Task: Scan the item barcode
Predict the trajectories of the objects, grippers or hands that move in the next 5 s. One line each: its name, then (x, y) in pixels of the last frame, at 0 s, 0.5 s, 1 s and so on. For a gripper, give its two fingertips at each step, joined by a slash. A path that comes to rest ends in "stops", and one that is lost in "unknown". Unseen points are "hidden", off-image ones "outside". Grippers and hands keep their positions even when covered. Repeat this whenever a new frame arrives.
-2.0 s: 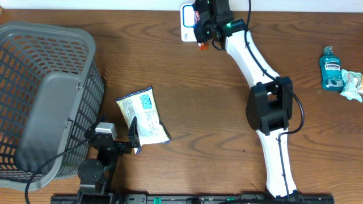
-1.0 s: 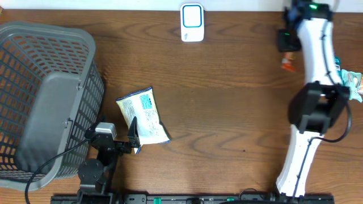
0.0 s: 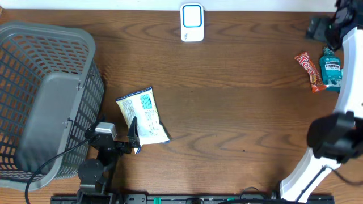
white and yellow snack bag: (143, 120) (143, 120) (143, 120) (142, 121) (140, 123) (146, 123) (148, 122) (145, 125) (142, 127) (147, 127) (147, 127)
robot's right gripper: (311, 31)/(342, 41) (219, 50)/(243, 56) (155, 91)/(174, 91) (144, 115)/(161, 115) (147, 124)/(152, 124) (170, 122)/(170, 122) (200, 98)/(213, 99) (143, 117)/(162, 112) (155, 123)/(155, 123) (207, 91)/(213, 91) (156, 94)/(160, 93)

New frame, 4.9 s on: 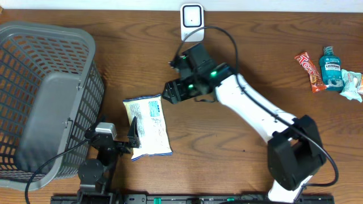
white and yellow snack bag: (147, 127) (154, 127) (171, 127) (214, 112) (213, 113) (218, 110) (214, 109) (197, 111) stops
robot's right gripper: (162, 94)/(177, 90) (139, 115)/(139, 115) (171, 119)/(171, 119) (207, 90)/(220, 87) (192, 97)/(218, 95) (205, 109)/(213, 107) (207, 104)/(208, 104) (181, 118)/(193, 100) (173, 111)/(190, 92) (175, 118)/(194, 102) (186, 108)/(186, 108)

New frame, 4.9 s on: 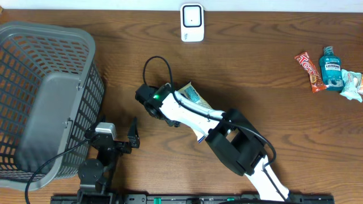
white and yellow snack bag: (196, 112) (195, 107) (173, 108) (167, 100) (165, 93) (187, 92) (209, 91) (214, 92) (214, 93) (207, 96) (201, 99)
robot's right gripper: (184, 111)/(187, 108) (182, 108)/(182, 108) (159, 97)/(159, 97) (145, 56)/(145, 56) (168, 83)/(168, 83) (207, 79)/(213, 80) (213, 77)/(239, 80) (192, 91)/(217, 87) (209, 98)/(217, 96) (195, 115)/(207, 98) (187, 109)/(201, 89)

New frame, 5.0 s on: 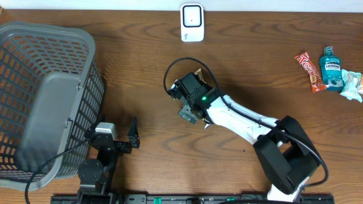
white and yellow snack bag: (201, 99) (201, 101) (202, 111) (206, 113) (204, 97) (202, 81) (205, 51) (205, 23) (192, 19) (196, 22) (245, 43)
robot's right gripper: (187, 109)/(201, 89) (198, 99)/(198, 99) (195, 110)/(195, 110) (199, 115)/(199, 115) (199, 114)/(199, 114) (199, 89)/(199, 89) (203, 46)/(203, 46) (207, 8)/(207, 8) (196, 1)/(196, 1) (202, 7)/(202, 7) (256, 30)/(256, 30)

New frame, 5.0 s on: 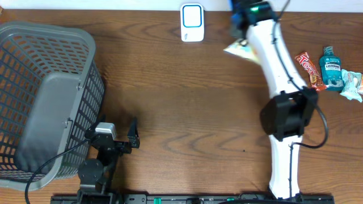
red candy bar: (311, 72) (319, 74) hidden (345, 83) stops
white and yellow snack bag: (245, 43) (289, 59) (325, 73) (331, 75) stops
blue mouthwash bottle: (331, 69) hidden hidden hidden (360, 79) stops
mint green packet: (351, 85) (354, 88) (361, 94) hidden hidden hidden hidden hidden hidden hidden hidden
robot's right gripper: (256, 30)/(256, 30) (291, 61)/(291, 61) (324, 74)/(334, 74) (329, 32)/outside outside outside (350, 60)/outside (321, 90)/outside (287, 105)/(323, 106) (276, 110)/(308, 113) (275, 113)/(305, 118)

